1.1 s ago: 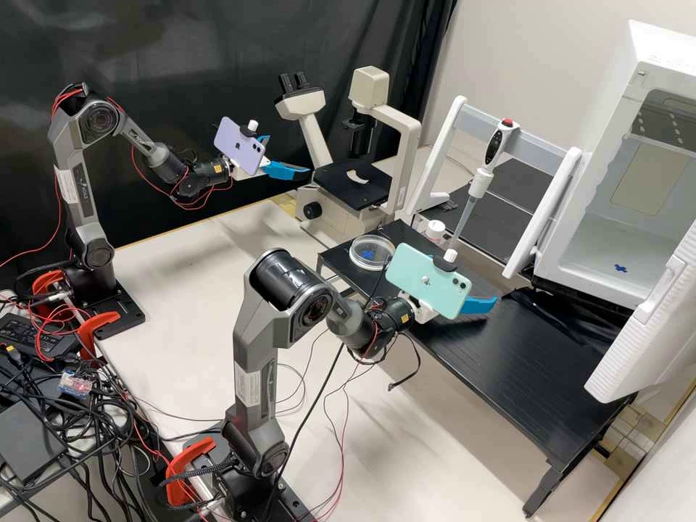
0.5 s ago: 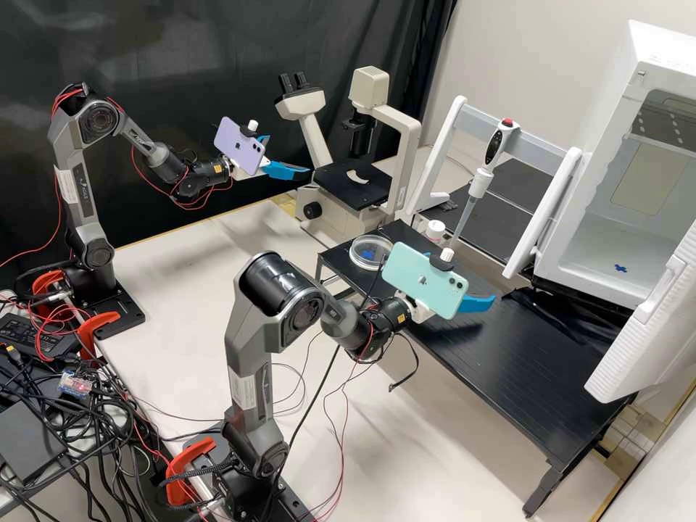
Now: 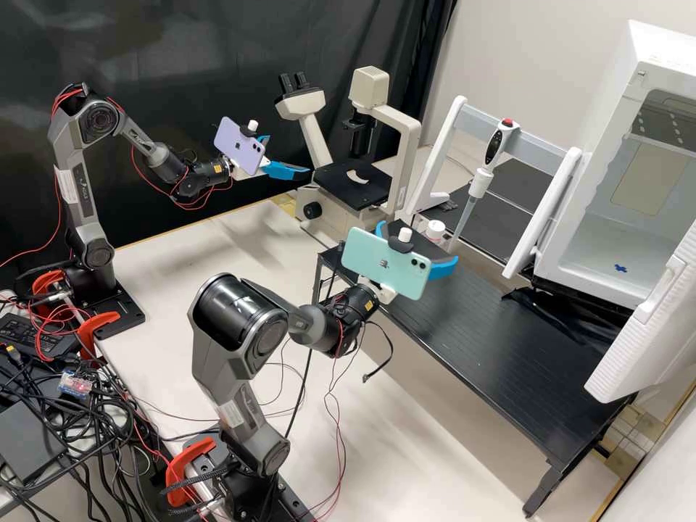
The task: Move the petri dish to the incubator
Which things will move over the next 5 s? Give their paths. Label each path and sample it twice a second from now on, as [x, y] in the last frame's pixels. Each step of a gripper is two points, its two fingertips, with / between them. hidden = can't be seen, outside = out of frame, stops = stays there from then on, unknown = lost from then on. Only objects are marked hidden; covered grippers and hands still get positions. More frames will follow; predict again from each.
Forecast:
clear petri dish: hidden hidden [372, 252] [373, 252] [374, 251] [392, 257] [422, 268] [488, 273] [578, 276] [629, 263] [632, 258]
robot's right gripper: [456, 262]/[386, 225] [407, 256]/[337, 233] [387, 257]/[358, 247] [391, 263]/[363, 252] [392, 263]/[364, 252] [393, 262]/[365, 251] [422, 272]/[393, 259] [521, 304]/[492, 280] [615, 303]/[584, 275] [657, 271]/[626, 245] [661, 262]/[630, 240]

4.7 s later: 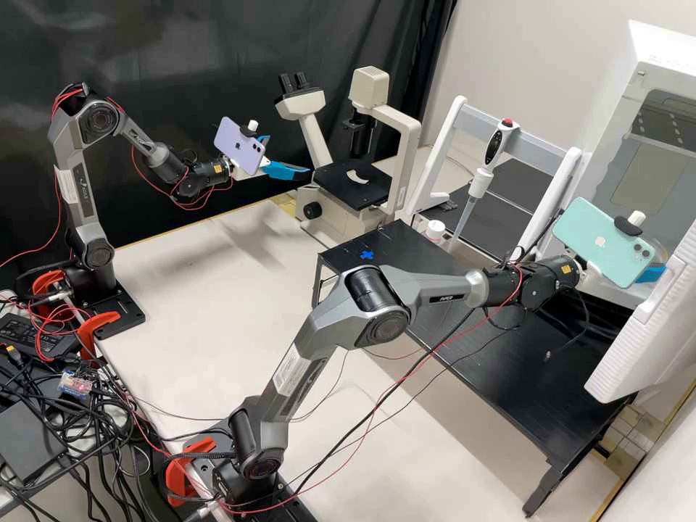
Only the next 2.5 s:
clear petri dish: [638, 253] [629, 261] [627, 264] stops
robot's right gripper: [663, 262]/[633, 237] [656, 269]/[626, 248] [643, 280]/[615, 259] [655, 297]/[588, 247] [647, 305]/[581, 254] [644, 332]/[578, 271]

